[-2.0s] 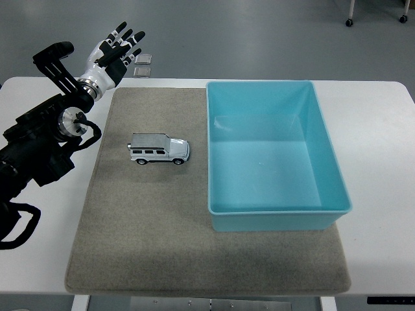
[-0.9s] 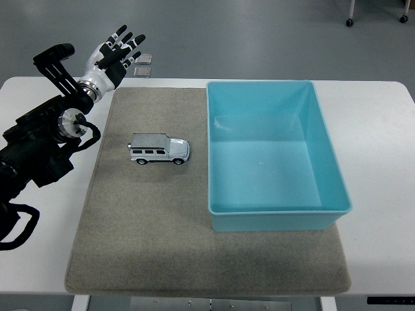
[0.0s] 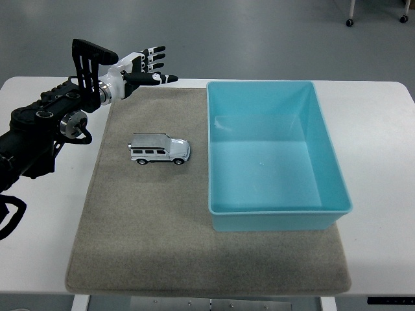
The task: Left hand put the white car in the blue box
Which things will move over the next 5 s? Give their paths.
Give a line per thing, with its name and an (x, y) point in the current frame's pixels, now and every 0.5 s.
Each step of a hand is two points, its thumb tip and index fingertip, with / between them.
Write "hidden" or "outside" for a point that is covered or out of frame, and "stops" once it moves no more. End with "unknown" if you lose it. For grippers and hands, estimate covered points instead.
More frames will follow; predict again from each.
black and white robot hand: (176, 78)/(164, 48) (159, 91)/(164, 52) (155, 116)/(179, 74) (156, 129)/(186, 90) (159, 130)/(194, 93) (144, 131)/(182, 93) (120, 154)/(161, 119) (126, 167)/(168, 132) (138, 165)/(177, 129) (140, 163)/(171, 137) (141, 159)/(166, 139)

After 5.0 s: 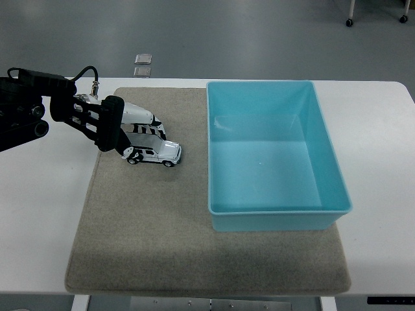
white toy car: (151, 149) (157, 133) (177, 92) (210, 96) (234, 110) (239, 126) (234, 137) (243, 148) (251, 154) stops
black and white robot hand: (141, 159)/(165, 139) (148, 142)/(172, 121) (166, 102)/(191, 80) (198, 107)/(226, 84) (221, 120)/(249, 98) (229, 135)/(254, 116) (231, 144)/(250, 129) (234, 142)/(255, 127) (236, 137)/(258, 121) (221, 105)/(244, 67) (198, 70)/(212, 16)

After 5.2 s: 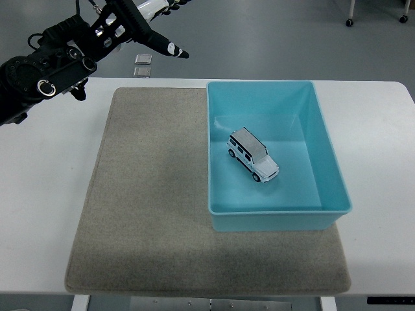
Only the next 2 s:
black and white robot hand: (188, 56)/(193, 0) (149, 20)/(131, 0) (118, 2)/(100, 0) (111, 0)/(95, 0) (113, 1)/(97, 0)

